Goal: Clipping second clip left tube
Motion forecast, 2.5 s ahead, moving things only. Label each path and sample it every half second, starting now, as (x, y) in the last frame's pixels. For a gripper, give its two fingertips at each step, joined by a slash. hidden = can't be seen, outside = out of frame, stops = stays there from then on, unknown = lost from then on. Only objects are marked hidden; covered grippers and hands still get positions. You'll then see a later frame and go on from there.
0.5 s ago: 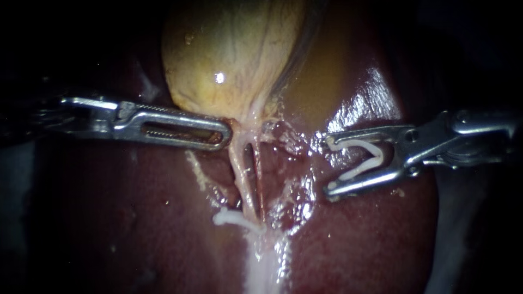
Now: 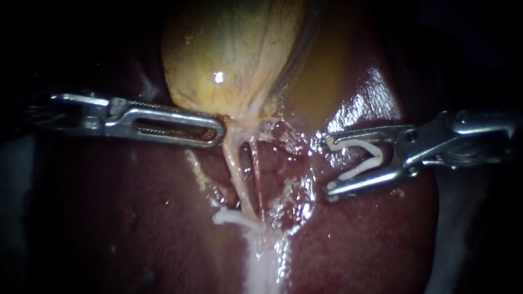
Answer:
white surgical clip: (355, 163) (352, 163) (292, 180) (257, 193) (237, 205) (231, 209)
left gripper: (224, 134)/(223, 123) (212, 133)/(210, 123) (212, 133)/(211, 123) (215, 135)/(213, 124) stops
right gripper: (327, 140)/(325, 194) (324, 141)/(321, 195) (265, 161)/(257, 212) (237, 171)/(225, 220) (212, 186)/(204, 234) (207, 194)/(199, 237)

